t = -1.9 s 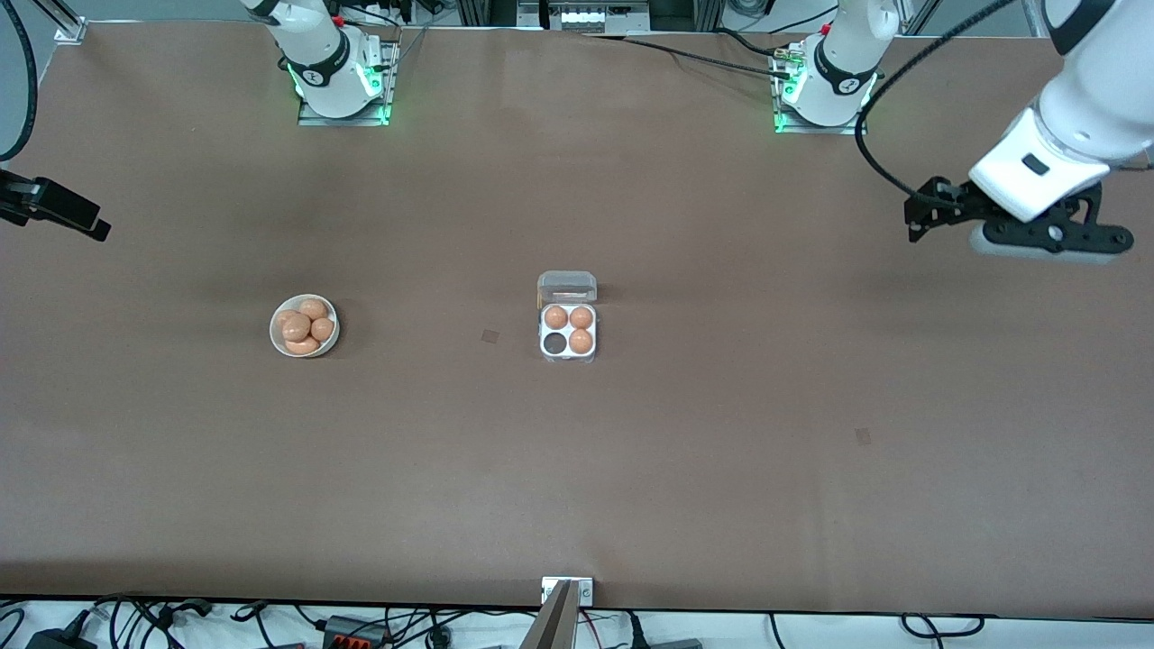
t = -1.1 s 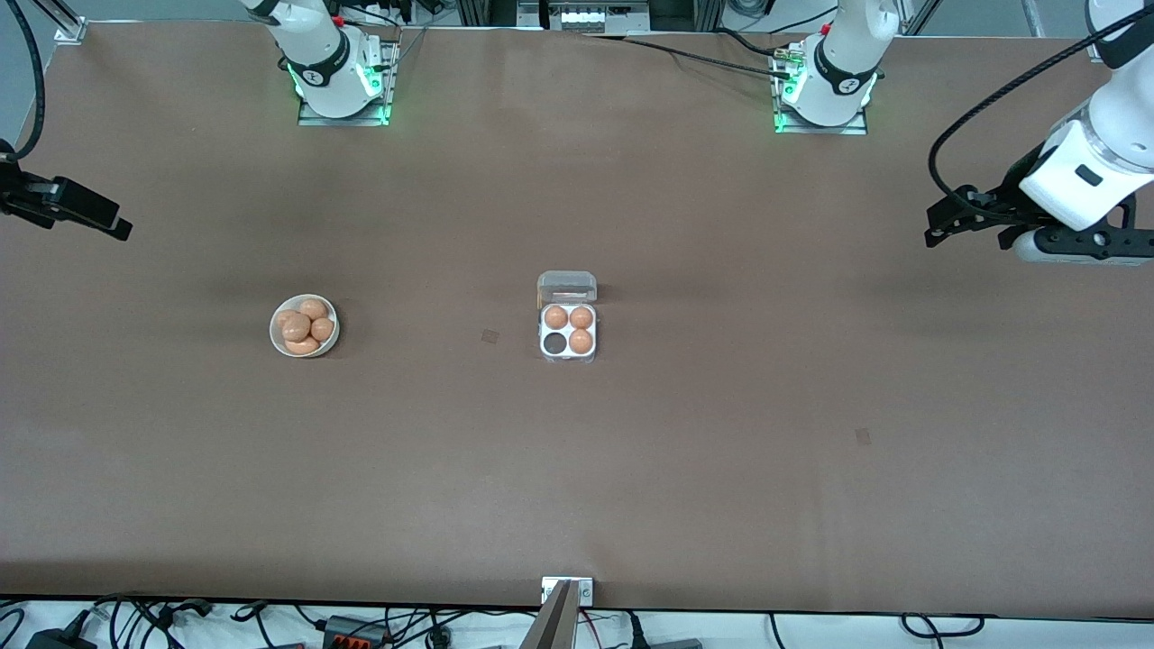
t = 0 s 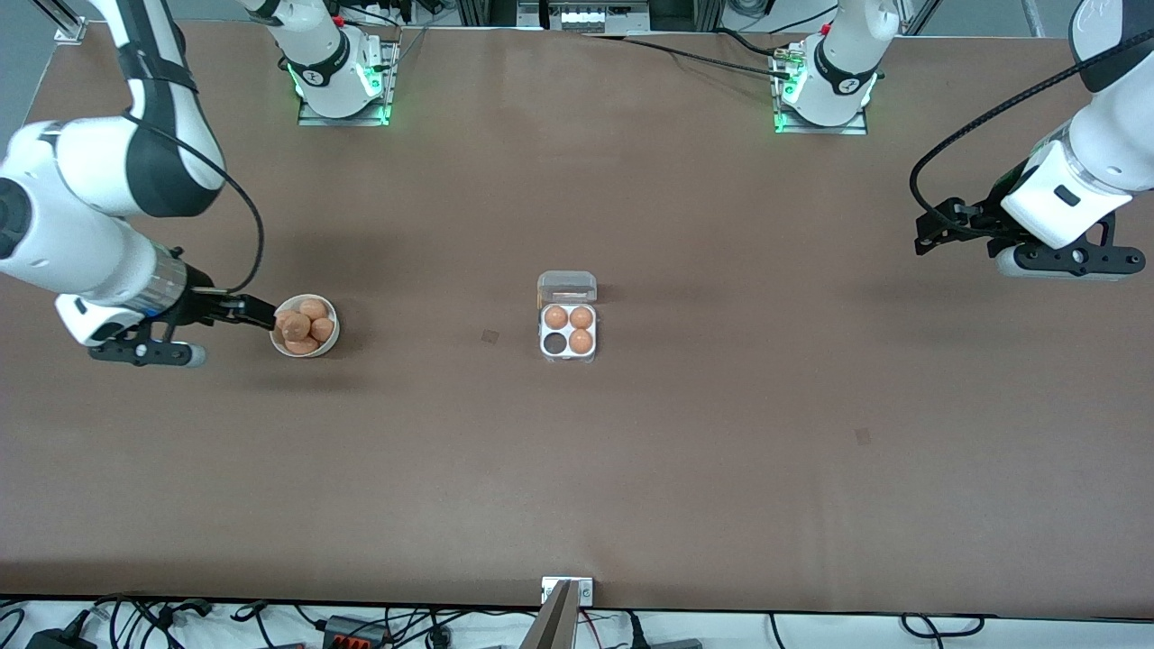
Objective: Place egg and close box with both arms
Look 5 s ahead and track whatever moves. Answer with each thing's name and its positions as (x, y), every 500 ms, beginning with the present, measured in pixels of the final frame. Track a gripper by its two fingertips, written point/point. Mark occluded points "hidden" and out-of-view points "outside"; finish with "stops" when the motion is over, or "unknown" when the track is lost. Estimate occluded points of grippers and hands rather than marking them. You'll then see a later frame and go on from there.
brown egg: (296, 328) (296, 328) (296, 328) (296, 328) (296, 328) (296, 328) (296, 328) (288, 331) (295, 338) (385, 344) (482, 357)
robot's right gripper: (214, 320)/(269, 324) (243, 342)/(295, 343) (266, 335)/(315, 331) (256, 339)/(303, 336) (260, 338)/(307, 336) (269, 334)/(308, 332) (281, 331)/(304, 330) (271, 336)/(295, 335) (277, 336)/(303, 334) (370, 346)/(398, 343) (475, 364)/(502, 359)

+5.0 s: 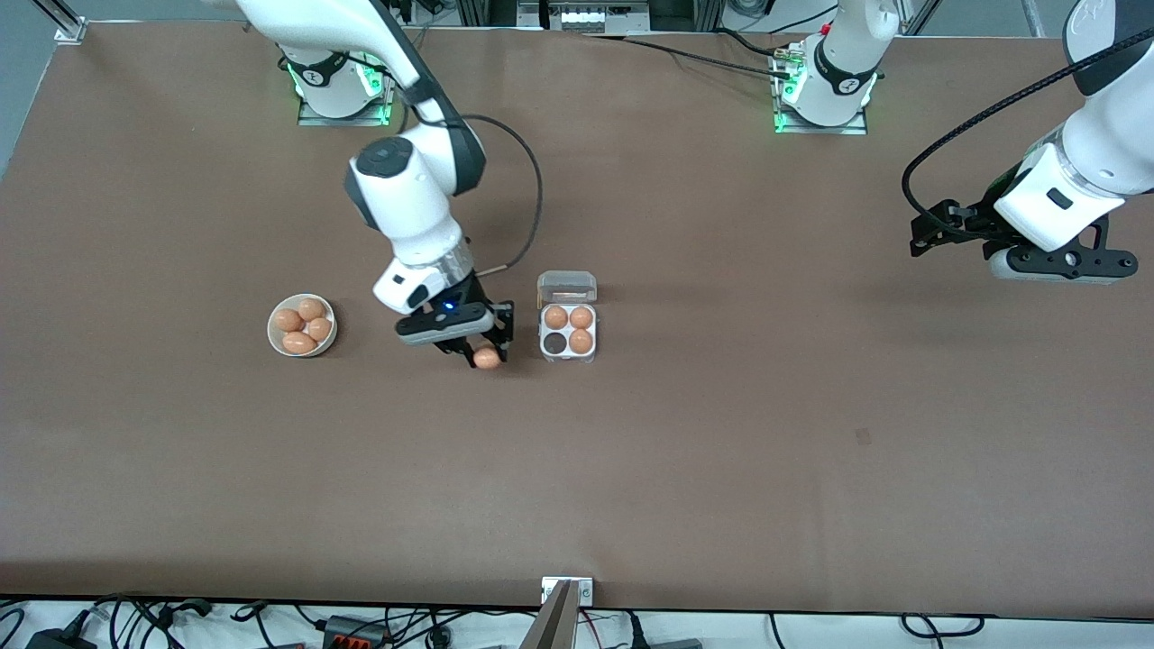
brown egg: (485, 357) (526, 354) (551, 350) (554, 347) stops
robot's right gripper: (477, 365)/(503, 360) (531, 363)/(556, 357) (545, 355)/(569, 349) (548, 351)/(572, 346) (547, 350)/(570, 346) (544, 350)/(567, 347) (543, 350)/(567, 347) (521, 349)/(567, 343) (472, 340)/(524, 340) (291, 314)/(351, 317) (102, 241)/(167, 250)

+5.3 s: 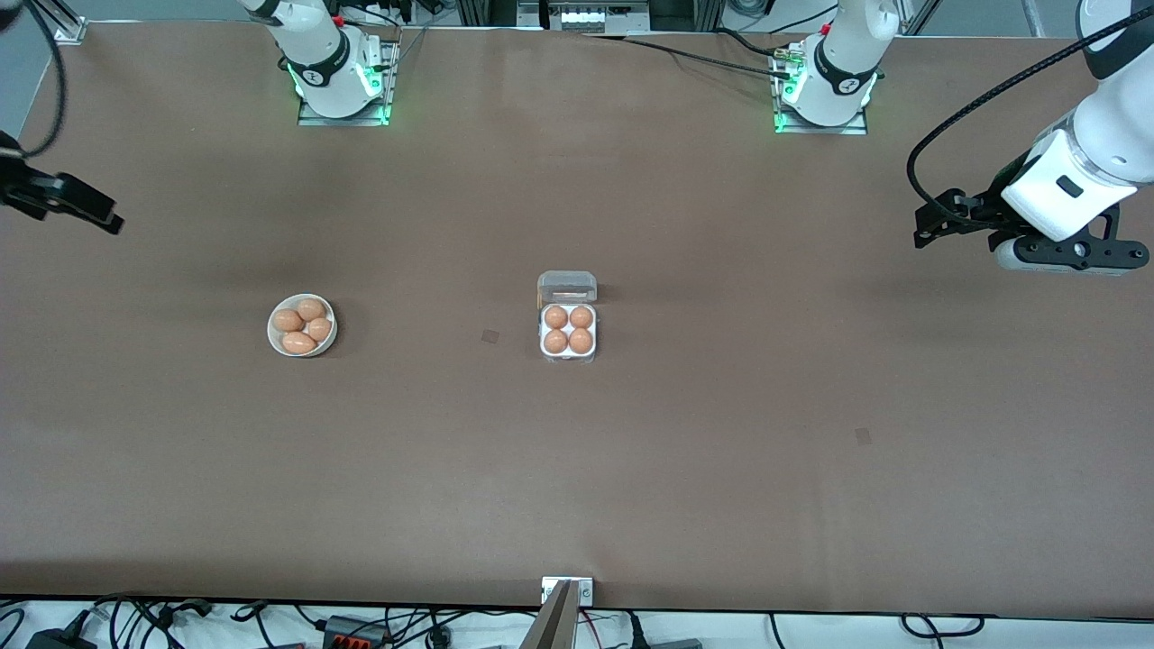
robot's left gripper: (919, 241)/(987, 245) (912, 242)/(980, 245) (924, 232)/(995, 236) (933, 233)/(1001, 237) (949, 233)/(964, 235) (914, 225)/(914, 225) (747, 199)/(748, 199) (623, 208)/(624, 208) (590, 249)/(591, 249) (570, 271)/(570, 271) (576, 318)/(577, 318)
robot's right gripper: (45, 213)/(113, 226) (8, 189)/(79, 206) (14, 192)/(84, 208) (21, 207)/(95, 218) (29, 217)/(104, 226) stops

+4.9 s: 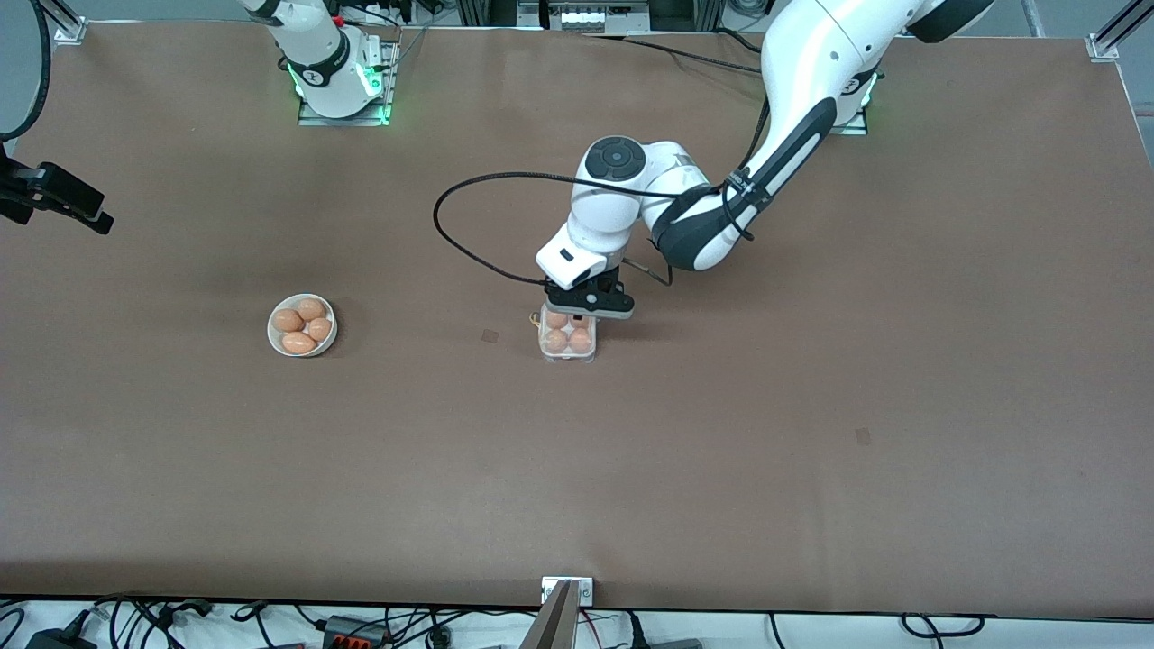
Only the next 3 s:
robot's left gripper: (576, 315)/(577, 315) (600, 309)/(601, 309) (674, 270)/(676, 270) (739, 284)/(780, 294) (864, 291)/(933, 298) (953, 228)/(1024, 231) (970, 235)/(1043, 237)

